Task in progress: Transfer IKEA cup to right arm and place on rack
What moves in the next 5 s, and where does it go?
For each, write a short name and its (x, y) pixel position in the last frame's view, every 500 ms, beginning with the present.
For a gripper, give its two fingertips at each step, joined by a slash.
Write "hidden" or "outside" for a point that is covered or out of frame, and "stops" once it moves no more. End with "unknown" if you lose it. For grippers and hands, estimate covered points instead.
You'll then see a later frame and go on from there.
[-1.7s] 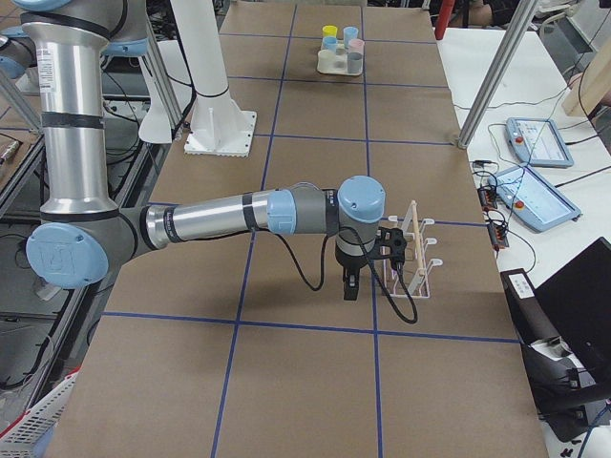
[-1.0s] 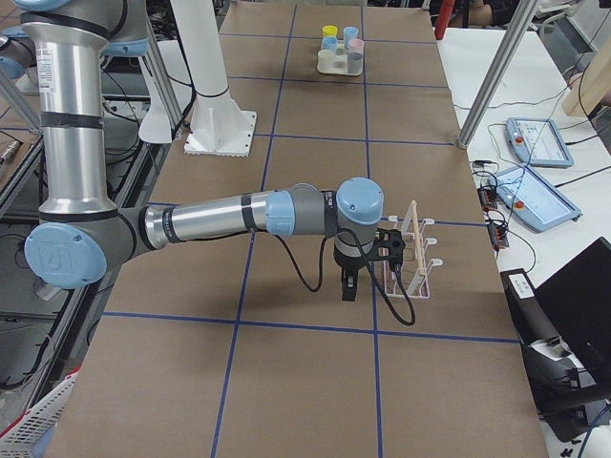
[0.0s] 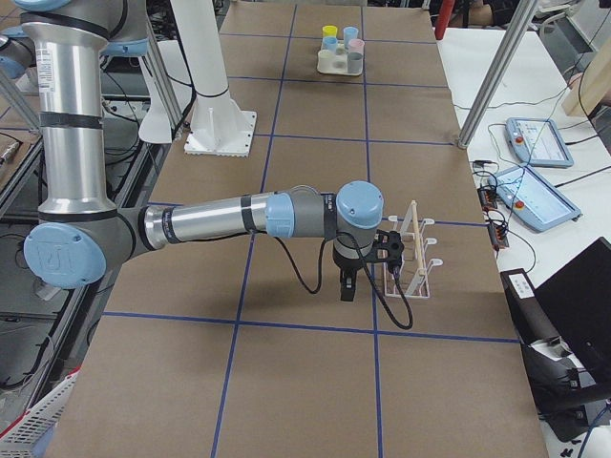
robot's left gripper: outside outside outside outside (331, 1)/(328, 8) (328, 10)/(325, 17) (332, 16)/(329, 24) (332, 20)/(329, 27) (332, 25)/(329, 31) (332, 30)/(331, 31) (332, 27)/(332, 28)

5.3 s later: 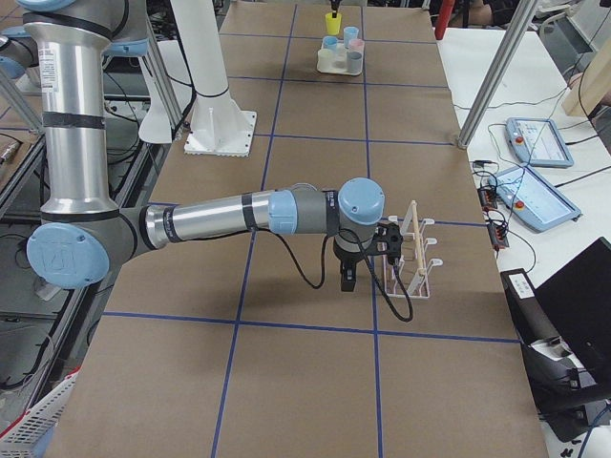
yellow cup: (333, 24) (341, 22) (350, 21) (355, 26) (356, 40) (358, 53) (357, 53) (357, 51) (353, 49) (346, 44) (338, 40)
robot's left gripper: (335, 19)/(335, 19) (340, 5)/(340, 5) (351, 5)/(351, 5) (355, 23)/(355, 23) (354, 38)/(354, 39) (355, 49)/(355, 49) (355, 54)/(356, 54) (355, 56)/(355, 55) (350, 50)/(350, 50) (342, 50)/(342, 49) (333, 45)/(333, 45)
robot's right gripper: (345, 251)/(345, 284) (348, 248)/(350, 280) (350, 233)/(354, 264) (359, 209)/(363, 238) (368, 182)/(369, 211) (371, 157)/(370, 186) (366, 132)/(363, 161) (358, 102)/(354, 131) (346, 73)/(342, 102) (336, 57)/(331, 84) (333, 45)/(328, 72)

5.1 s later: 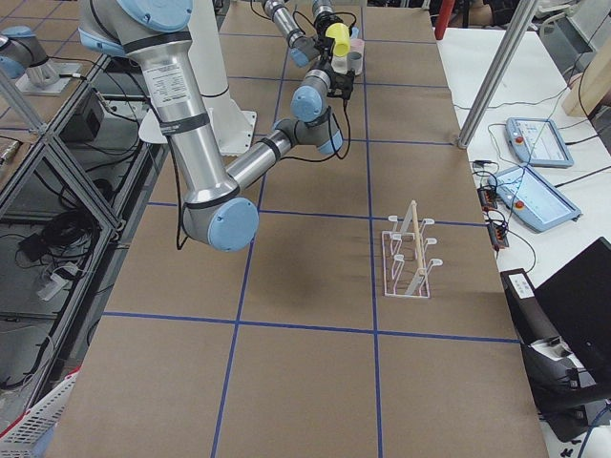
yellow cup: (337, 39) (332, 39) (327, 40) (322, 40) (320, 40) (320, 40) (320, 41) (321, 45) (328, 64) (354, 108) (372, 147)
robot's left gripper: (332, 45)/(332, 45) (324, 44)/(324, 43) (318, 46)/(319, 45) (314, 48)/(315, 47) (313, 48)/(314, 48) (314, 49)/(315, 48) (314, 51)/(323, 41) (318, 49)/(334, 30) (340, 42)/(355, 21) (354, 56)/(363, 40) (362, 58)/(366, 50)
robot's right gripper: (333, 43)/(328, 70) (331, 37)/(327, 65) (329, 34)/(325, 62) (327, 34)/(323, 61) (326, 34)/(323, 59) (325, 35)/(322, 55) (325, 35)/(322, 55) (324, 38)/(322, 58) (331, 59)/(329, 78) (358, 101)/(360, 122) (385, 137)/(386, 159)

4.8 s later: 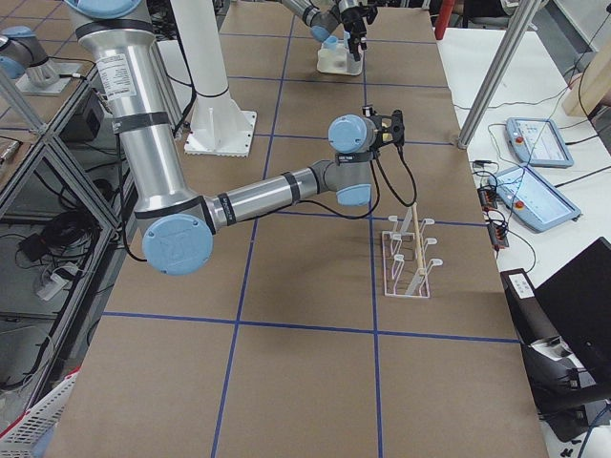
yellow cup: (369, 133) (376, 167) (382, 200) (383, 206) (384, 213) (386, 216) (389, 219) (390, 225) stops
robot's left gripper: (358, 60)/(364, 49) (364, 57)/(367, 51) (366, 56)/(368, 52) (366, 56)/(368, 51) (366, 56)/(368, 51) (366, 56)/(367, 52) (365, 56)/(367, 52) (365, 56)/(367, 52) (370, 41)/(370, 42) (361, 25)/(357, 32) (355, 19)/(349, 28)
robot's right gripper: (375, 120)/(377, 141) (391, 160)/(393, 181) (386, 186)/(386, 206) (382, 195)/(382, 214) (389, 199)/(390, 218) (394, 203)/(395, 222) (394, 207)/(395, 225) (396, 203)/(398, 227) (396, 194)/(398, 218) (387, 185)/(389, 210) (384, 181)/(386, 206)

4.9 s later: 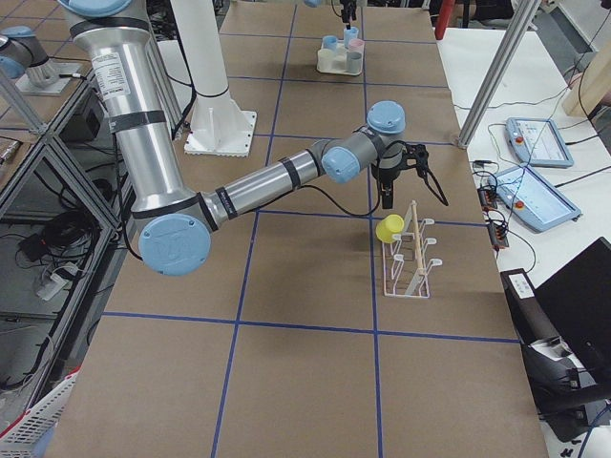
light blue cup: (350, 36) (350, 36) (350, 36) (350, 36) (350, 36) (349, 35) (353, 29) (357, 22) (359, 26) (358, 39) (350, 38)
robot's left gripper: (355, 21)/(350, 29) (355, 17)/(350, 25) (357, 21)/(353, 28) (354, 24)/(352, 30) (352, 29)/(351, 32) (351, 31)/(351, 31) (358, 13)/(358, 13) (358, 6)/(358, 6) (358, 20)/(358, 20) (356, 44)/(356, 44) (346, 52)/(346, 52)
robot's right gripper: (384, 182)/(387, 207) (383, 178)/(385, 204) (382, 178)/(384, 203) (382, 178)/(384, 204) (382, 179)/(384, 204) (381, 178)/(384, 203) (381, 170)/(382, 195) (378, 145)/(376, 171) (371, 115)/(365, 143) (357, 92)/(351, 121) (345, 71)/(339, 99)

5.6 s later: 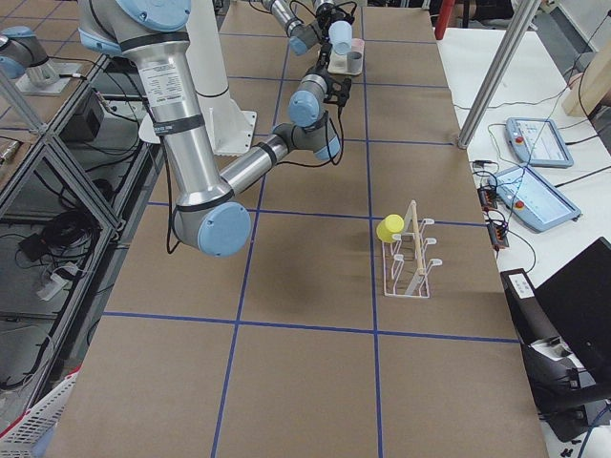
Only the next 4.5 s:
light blue cup: (340, 37) (330, 39) (323, 41) (319, 42) (318, 42) (317, 42) (317, 42) (334, 73) (354, 111) (375, 149)
robot's left gripper: (336, 43)/(337, 43) (325, 46)/(326, 46) (317, 50)/(317, 49) (313, 52)/(313, 52) (312, 52)/(312, 51) (311, 51)/(312, 51) (313, 55)/(320, 43) (325, 54)/(336, 33) (336, 52)/(347, 29) (353, 54)/(361, 33)
robot's right gripper: (330, 48)/(323, 75) (327, 39)/(320, 65) (324, 38)/(317, 63) (323, 35)/(315, 61) (323, 36)/(316, 59) (323, 38)/(317, 59) (322, 38)/(317, 57) (330, 48)/(325, 68) (355, 82)/(353, 104) (383, 138)/(384, 161)

